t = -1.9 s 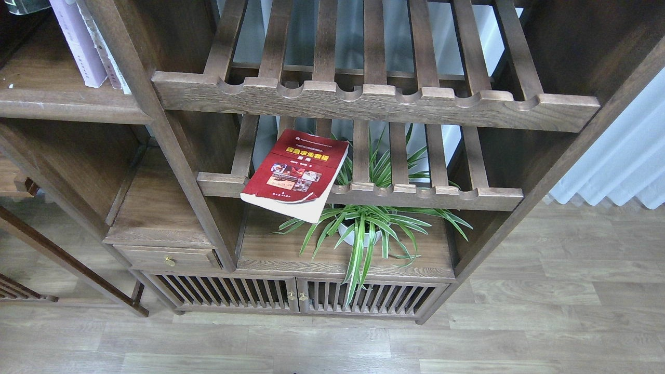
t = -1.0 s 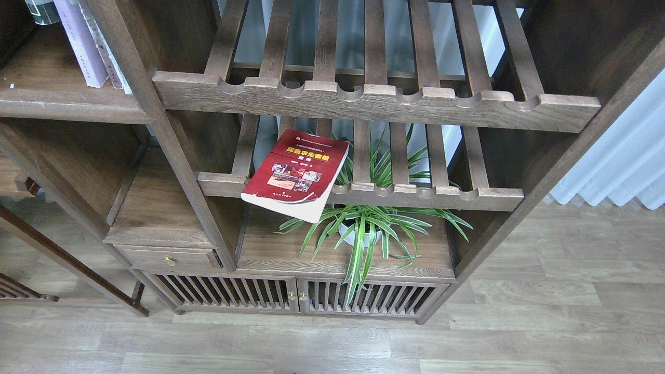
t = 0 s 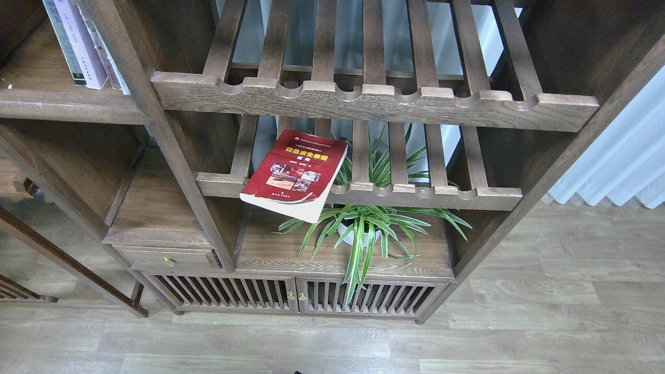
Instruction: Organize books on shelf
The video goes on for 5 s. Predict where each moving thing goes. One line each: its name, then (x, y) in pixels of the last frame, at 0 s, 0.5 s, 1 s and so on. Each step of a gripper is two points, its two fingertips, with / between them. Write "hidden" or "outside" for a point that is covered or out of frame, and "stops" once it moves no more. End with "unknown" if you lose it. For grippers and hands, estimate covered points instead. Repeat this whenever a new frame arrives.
red paperback book: (296, 176) (296, 176) (296, 176) (296, 176) (296, 176) (296, 176) (296, 176) (296, 176) (296, 176) (281, 186) (256, 221)
robot's left gripper: outside outside outside/(48, 128) (35, 182)/(91, 212) (45, 225)/(98, 245) (35, 229)/(89, 247) (33, 224)/(88, 243) (32, 224)/(87, 243) (30, 223)/(86, 242) (30, 224)/(85, 242) (59, 224)/(111, 239)
robot's right gripper: (312, 367)/outside (315, 362)/outside (317, 357)/outside (320, 307)/(291, 346) (323, 261)/(293, 297) (311, 212)/(282, 250) (318, 192)/(290, 228) (318, 177)/(290, 211) (314, 184)/(298, 203) (294, 195)/(292, 197) (265, 250)/(264, 252)

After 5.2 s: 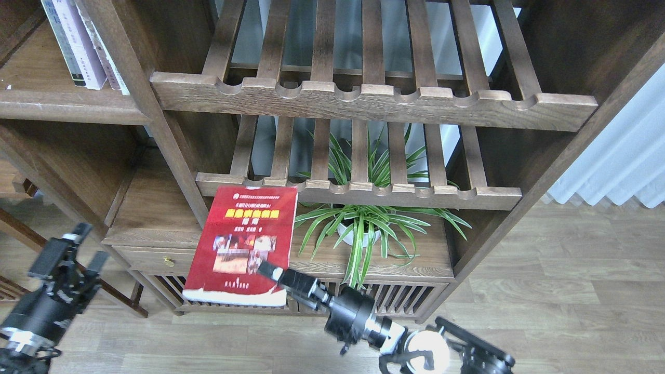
red paperback book: (243, 246) (238, 281) (235, 302) (239, 301) (241, 300) (237, 303) (233, 309) (233, 312) stops
robot's left gripper: (89, 228)/(137, 243) (183, 260)/(218, 284) (220, 279)/(245, 301) (227, 259)/(249, 279) (217, 271)/(247, 300) (183, 262)/(215, 291) (198, 260)/(227, 291) (225, 266)/(247, 292) (236, 285)/(256, 311) (219, 294)/(239, 322) (232, 302)/(235, 306)
robot's right gripper: (261, 275)/(260, 277) (257, 307)/(256, 310) (251, 325)/(250, 328) (249, 329)/(247, 333) (249, 325)/(248, 328) (244, 331)/(243, 334) (242, 336)/(241, 340) stops

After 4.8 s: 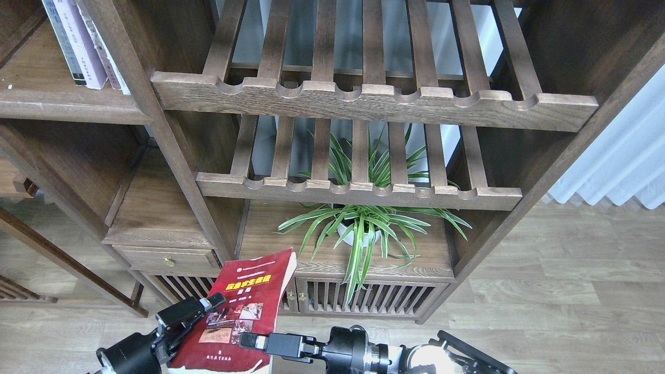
red paperback book: (236, 315) (232, 320) (231, 315) (212, 309) (116, 252) (60, 181) (15, 100) (10, 43) (10, 6) (2, 9) (17, 6)
robot's left gripper: (227, 298)/(239, 314) (225, 305)/(227, 309) (215, 314)/(218, 318) (198, 308)/(201, 313) (96, 248)/(101, 253) outside outside outside outside outside outside
robot's right gripper: (241, 337)/(240, 342) (241, 335)/(240, 340) (255, 306)/(253, 311) (273, 277)/(257, 331) (276, 288)/(259, 341) (280, 293)/(263, 346) (280, 296)/(264, 349) stops

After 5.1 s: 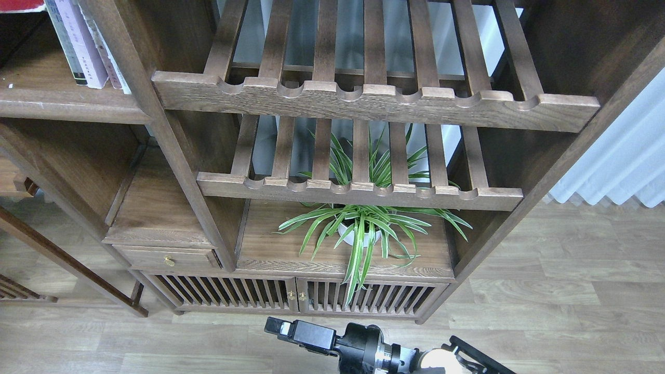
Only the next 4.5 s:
red paperback book: (21, 5) (22, 5) (24, 15) (26, 31) (28, 38) stops
robot's left gripper: outside outside outside outside outside outside outside/(23, 77) (23, 82)/(47, 125) (77, 135)/(98, 172) (111, 176)/(134, 205)
robot's right gripper: (281, 302)/(264, 355) (284, 301)/(266, 354) (284, 301)/(266, 354) (296, 279)/(275, 328) (299, 273)/(276, 320) (299, 272)/(276, 319) (299, 272)/(276, 319) (300, 276)/(276, 323) (300, 278)/(277, 325) (306, 273)/(281, 319)

